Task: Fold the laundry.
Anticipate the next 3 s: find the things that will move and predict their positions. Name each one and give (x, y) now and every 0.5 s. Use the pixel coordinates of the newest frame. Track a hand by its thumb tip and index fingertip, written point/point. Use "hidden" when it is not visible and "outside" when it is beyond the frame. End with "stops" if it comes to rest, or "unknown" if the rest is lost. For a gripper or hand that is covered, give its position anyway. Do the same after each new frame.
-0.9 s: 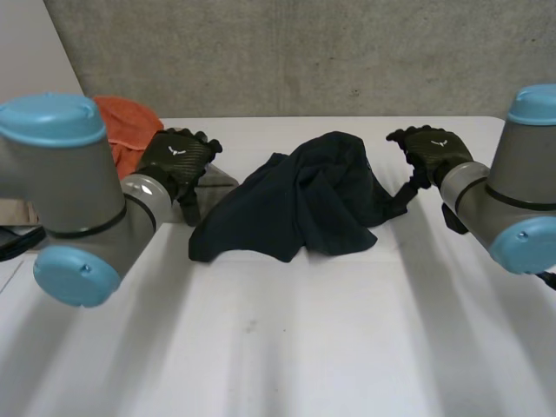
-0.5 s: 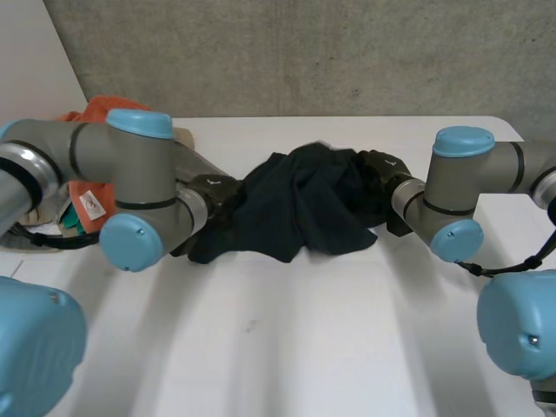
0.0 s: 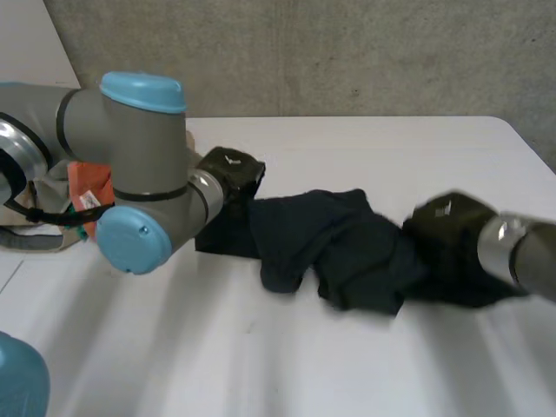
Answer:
black shorts: (334, 247) (325, 187) (316, 126) (306, 100) (291, 211) (296, 228) (294, 228)
left robot hand: (241, 204)/(258, 184) outside outside outside (228, 236)/(247, 206) (195, 304)/(221, 234) (222, 316)/(240, 282)
right robot hand: (414, 265)/(402, 240) outside outside outside (390, 228)/(380, 202) (419, 257)/(402, 202) (408, 255)/(393, 228)

